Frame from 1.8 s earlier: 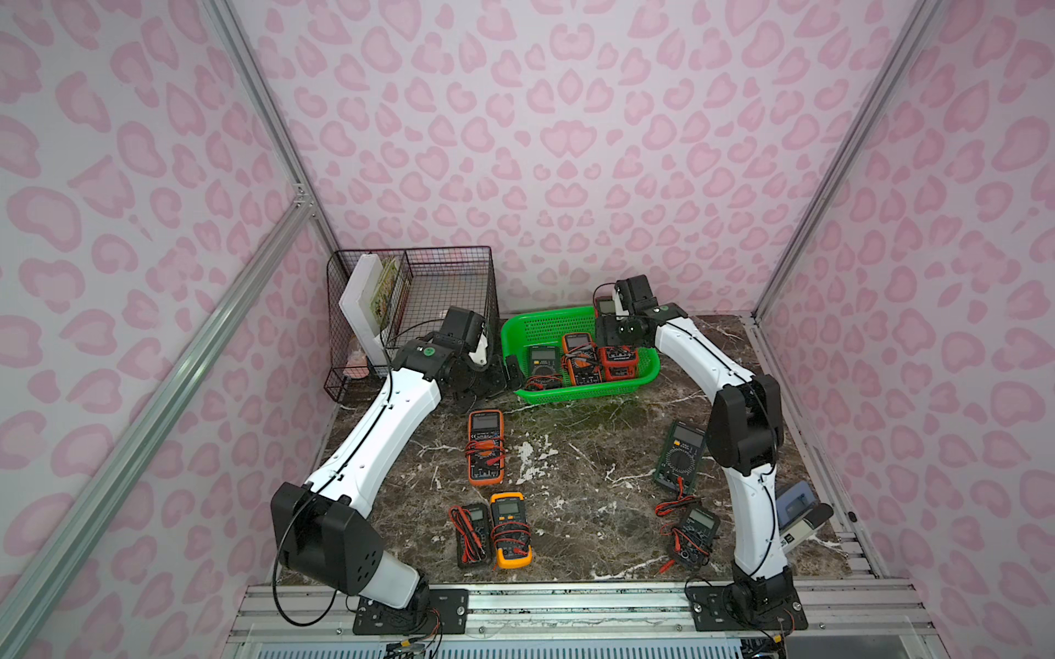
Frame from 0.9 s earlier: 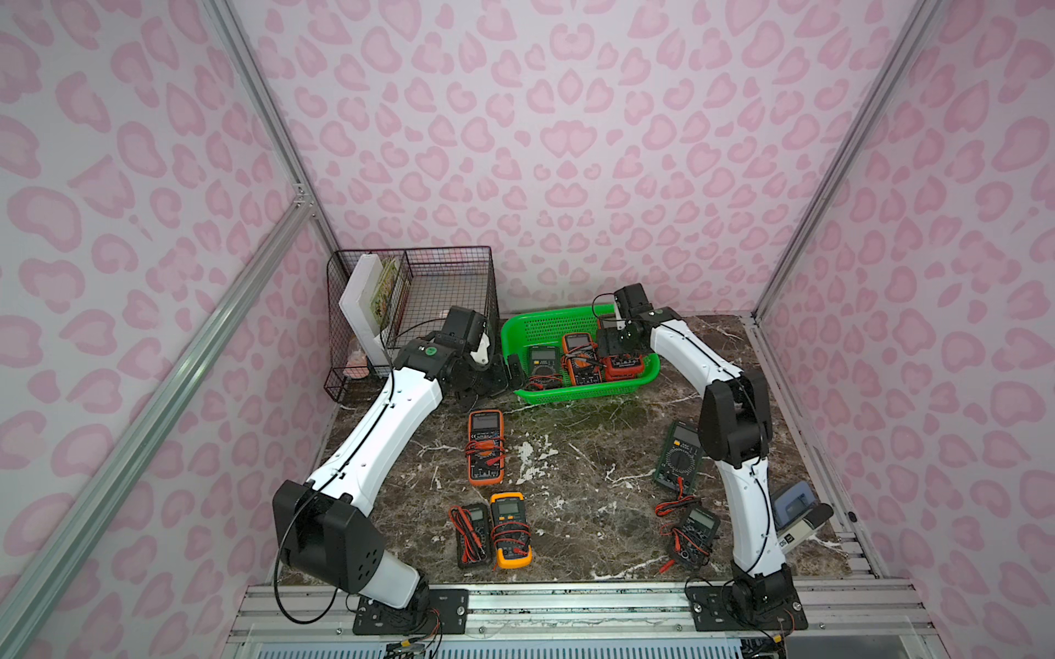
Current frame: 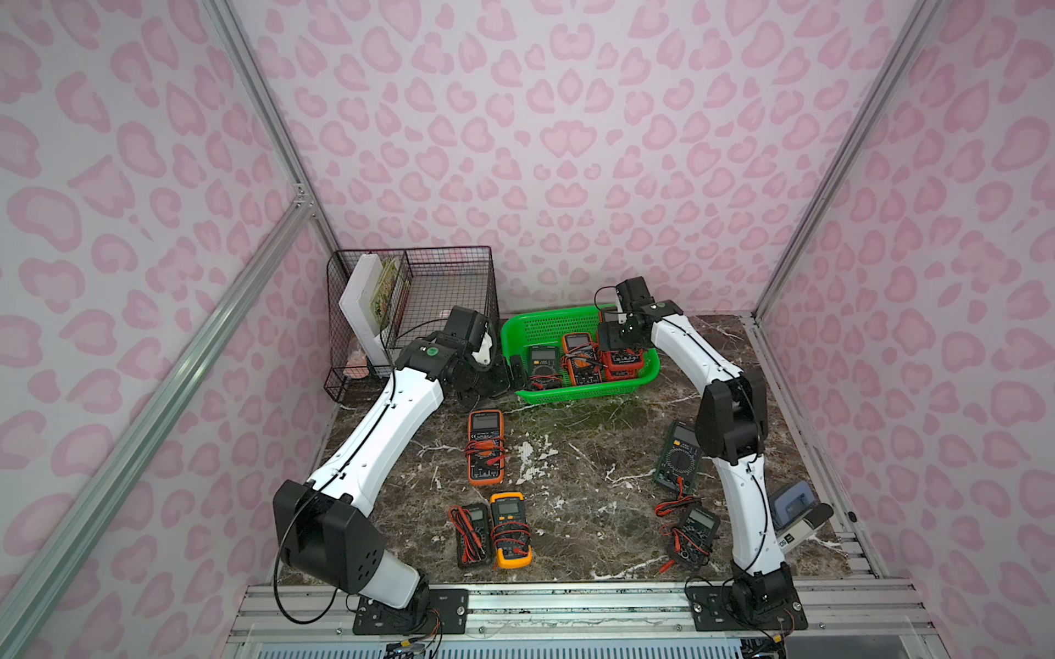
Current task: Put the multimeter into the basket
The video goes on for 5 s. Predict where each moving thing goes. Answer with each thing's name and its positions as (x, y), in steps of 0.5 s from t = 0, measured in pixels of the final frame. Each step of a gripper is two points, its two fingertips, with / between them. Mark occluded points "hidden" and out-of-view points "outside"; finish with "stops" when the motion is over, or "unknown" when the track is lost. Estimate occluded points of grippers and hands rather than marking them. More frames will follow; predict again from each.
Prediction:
robot's left gripper: (492, 400)/(531, 383) (492, 401)/(531, 384) (494, 402)/(532, 384) (501, 389)/(539, 373) (505, 390)/(543, 373) (515, 369)/(552, 353) (540, 341)/(570, 323) (566, 340)/(590, 318) (575, 343)/(598, 321) (583, 347)/(606, 326) (583, 350)/(608, 330)

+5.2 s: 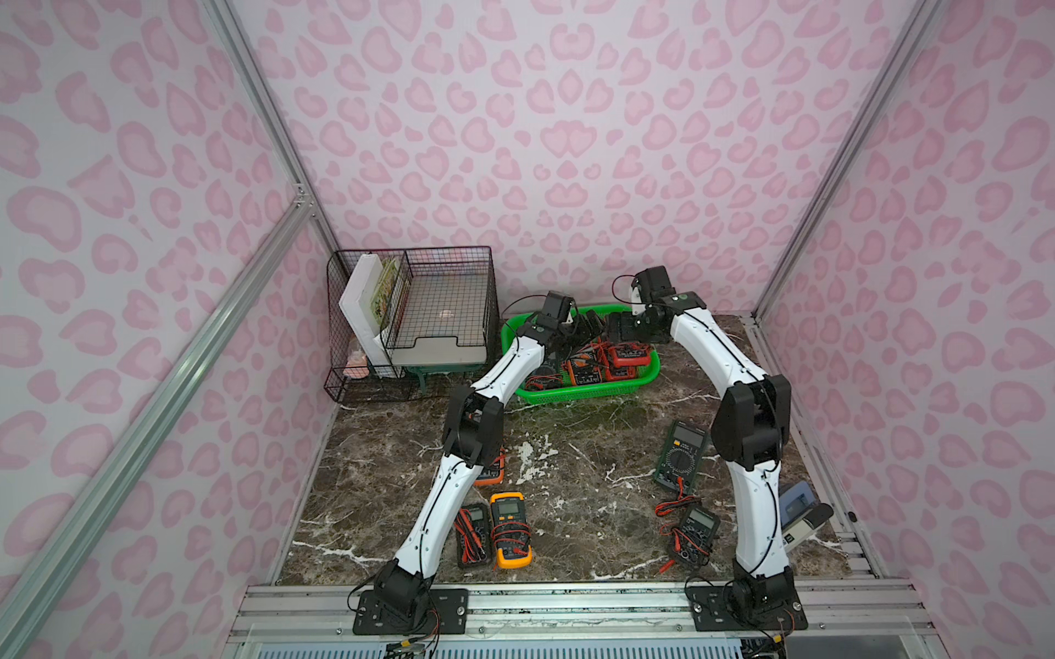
dark green multimeter: (679, 456) (679, 456) (679, 456) (679, 456) (679, 456) (679, 456) (679, 456) (677, 449) (668, 414) (647, 359) (613, 317)
robot's left gripper: (583, 351)/(607, 331) (586, 349)/(611, 331) (585, 339)/(614, 322) (562, 345)/(598, 332) (523, 384)/(564, 377) (509, 403)/(551, 395) (510, 403)/(552, 394) (510, 399)/(551, 389) (506, 399)/(545, 386) (498, 397)/(537, 383) (498, 399)/(536, 385)
robot's right gripper: (608, 333)/(644, 335) (611, 324)/(646, 327) (632, 321)/(668, 329) (654, 368)/(693, 379) (668, 419)/(708, 435) (666, 435)/(706, 451) (662, 445)/(701, 460) (662, 443)/(694, 455) (659, 406)/(692, 419) (638, 347)/(670, 358) (598, 305)/(628, 315)

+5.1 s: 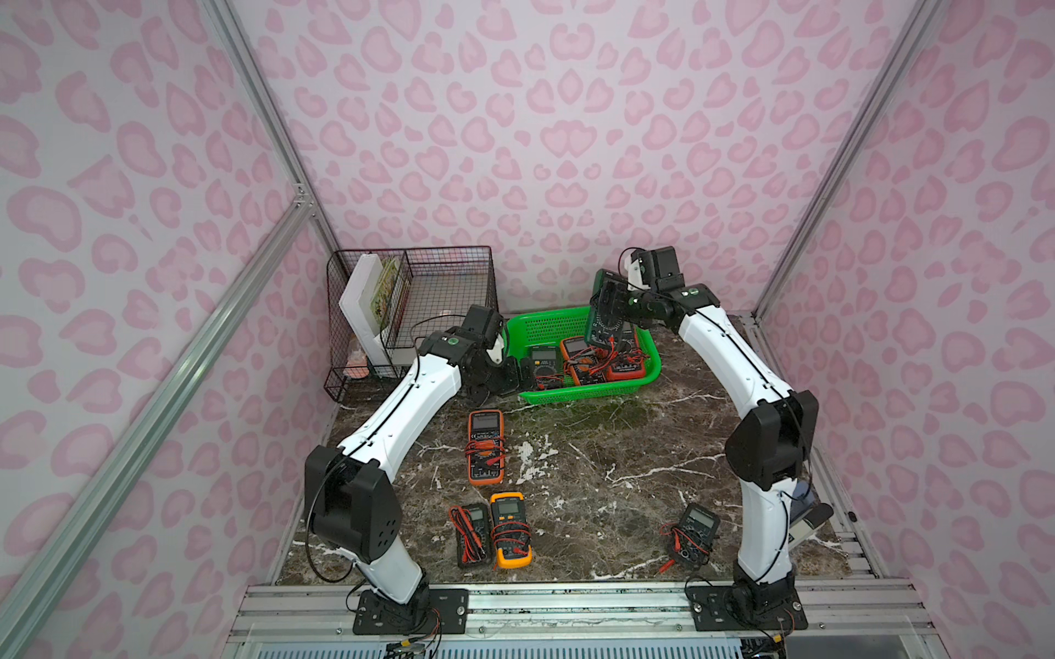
dark green multimeter: (605, 310) (586, 308) (581, 328) (580, 343) stops
robot's left gripper: (497, 399)/(536, 386) (498, 401)/(537, 388) (498, 401)/(537, 387) (498, 401)/(536, 388) (499, 399)/(538, 383) (501, 393)/(539, 376) (492, 390)/(530, 370) (463, 402)/(503, 378) (448, 455)/(493, 438) (459, 464)/(505, 460) (466, 474)/(509, 474)
robot's right gripper: (593, 300)/(622, 310) (572, 299)/(600, 304) (568, 323)/(597, 324) (569, 341)/(599, 340) (567, 345)/(601, 343) (567, 338)/(602, 337) (548, 347)/(584, 343) (543, 385)/(580, 378) (550, 361)/(586, 361) (582, 304)/(615, 318) (598, 284)/(627, 306)

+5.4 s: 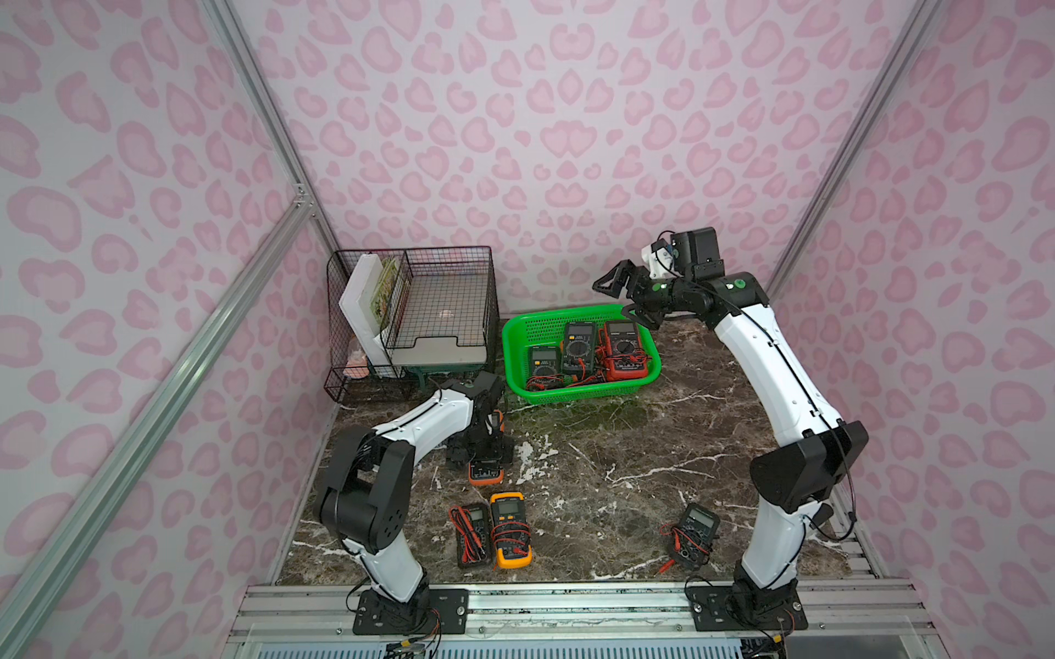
orange multimeter: (486, 448) (487, 447) (488, 446) (489, 443) (491, 436) (491, 426) (487, 410) (492, 388) (506, 382) (516, 396) (518, 410)
robot's left gripper: (467, 472)/(508, 469) (469, 472)/(509, 469) (470, 470)/(510, 466) (476, 466)/(510, 462) (478, 460)/(513, 456) (478, 453)/(513, 448) (471, 436)/(508, 429) (480, 410)/(517, 401) (497, 402)/(534, 395) (503, 419)/(539, 411) (502, 443)/(539, 434)
robot's right gripper: (594, 286)/(621, 311) (590, 277)/(613, 304) (591, 264)/(610, 293) (591, 260)/(606, 291) (593, 269)/(609, 297) (604, 321)/(628, 342) (601, 335)/(630, 352) (607, 353)/(638, 367) (613, 371)/(646, 384) (620, 373)/(654, 386) (622, 370)/(656, 383)

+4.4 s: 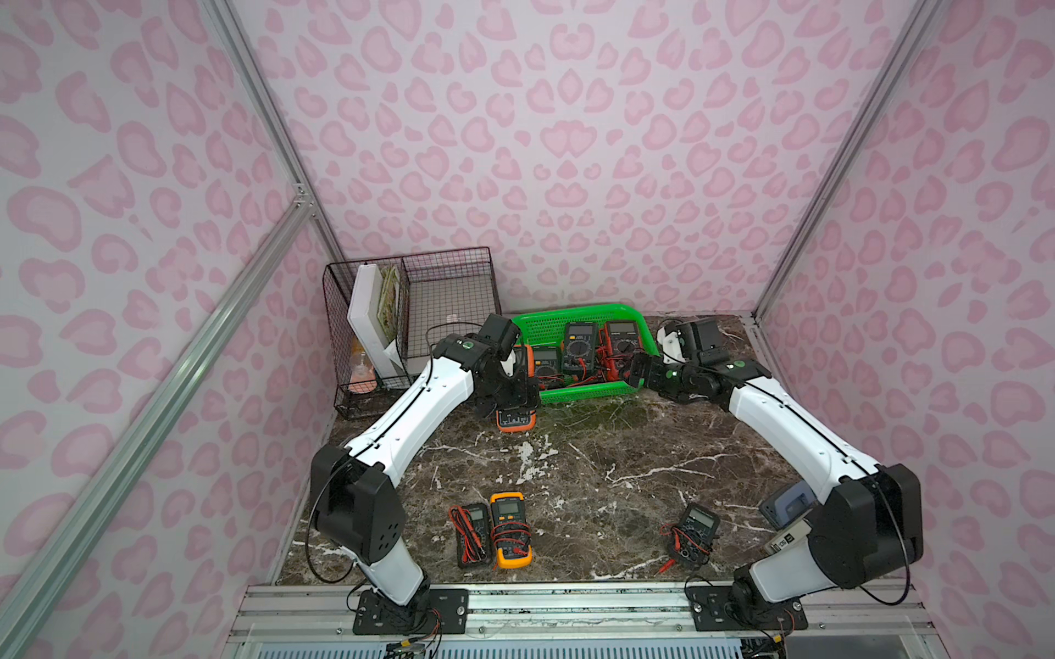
orange multimeter: (516, 390) (514, 417) (535, 385) (550, 356) stops
robot's left gripper: (503, 414)/(539, 407) (501, 442)/(538, 433) (518, 421)/(555, 414) (540, 374)/(575, 369) (532, 366)/(567, 365) (532, 370)/(564, 368) (529, 369)/(566, 366) (531, 355)/(569, 352) (538, 356)/(578, 353) (529, 398)/(571, 395) (533, 405)/(575, 403)
robot's right gripper: (619, 374)/(653, 387) (622, 370)/(655, 384) (624, 366)/(658, 379) (625, 364)/(658, 377) (627, 366)/(662, 379) (629, 372)/(664, 384) (630, 373)/(665, 385) (645, 372)/(683, 386) (657, 398)/(697, 414) (670, 447)/(711, 469) (679, 488)/(723, 514)

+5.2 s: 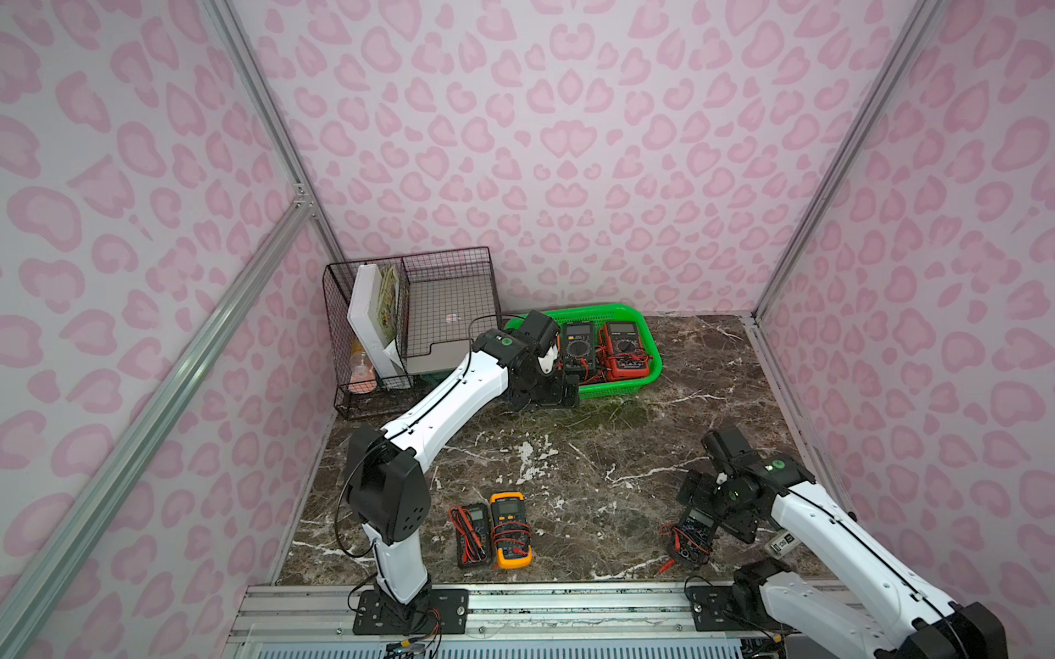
small black multimeter: (694, 534) (694, 534) (691, 534) (682, 520) (671, 479) (658, 425) (645, 346) (625, 328) (604, 338) (596, 347) (595, 348)
robot's left gripper: (537, 407)/(579, 405) (539, 413)/(580, 410) (541, 412)/(582, 409) (546, 404)/(587, 402) (542, 394)/(582, 389) (534, 390)/(574, 384) (525, 395)/(565, 388) (522, 401)/(562, 394) (521, 404)/(561, 398) (516, 411)/(556, 404) (506, 417)/(548, 411)
robot's right gripper: (681, 500)/(724, 528) (670, 509)/(713, 534) (670, 516)/(706, 537) (665, 502)/(694, 519) (656, 460)/(684, 475) (643, 405)/(671, 417) (632, 327)/(659, 338) (612, 302)/(637, 309) (584, 329)/(608, 330) (582, 332)/(614, 332) (582, 317)/(617, 319)

